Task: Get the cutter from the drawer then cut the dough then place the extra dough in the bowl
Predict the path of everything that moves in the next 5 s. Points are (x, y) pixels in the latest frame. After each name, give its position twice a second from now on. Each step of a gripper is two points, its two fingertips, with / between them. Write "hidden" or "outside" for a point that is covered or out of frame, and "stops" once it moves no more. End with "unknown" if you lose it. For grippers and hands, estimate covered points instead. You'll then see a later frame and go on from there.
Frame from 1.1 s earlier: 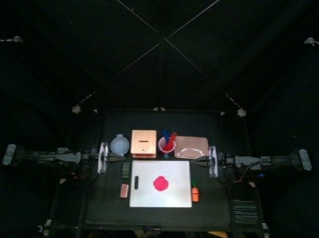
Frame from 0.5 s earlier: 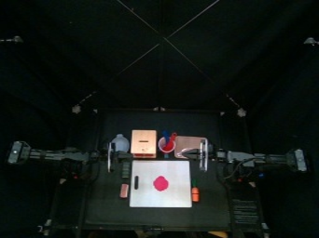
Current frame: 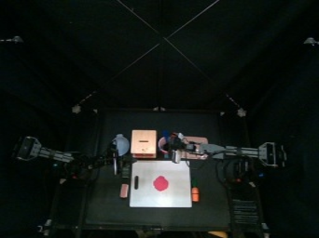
left gripper: (137, 160)/(137, 161) (138, 162)/(138, 164) (140, 162)/(141, 164) (140, 161)/(141, 162) (138, 159)/(142, 161) (137, 158)/(143, 161) (139, 158)/(146, 160) (140, 157)/(146, 160) (142, 157)/(146, 159) stops
right gripper: (163, 148)/(163, 146) (153, 147)/(153, 145) stops

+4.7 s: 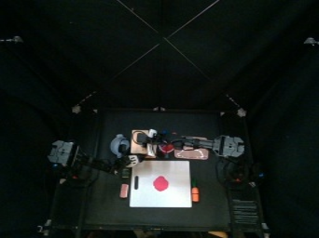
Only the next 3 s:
wooden drawer with red front: (144, 147) (144, 147) (144, 147) (144, 147) (144, 149) (144, 151) (144, 153)
left gripper: (144, 157)/(146, 158) (143, 157)/(145, 158) (143, 157)/(145, 158) (143, 158)/(145, 159) (143, 160)/(145, 161) (144, 161)/(146, 162) (144, 164)/(146, 165)

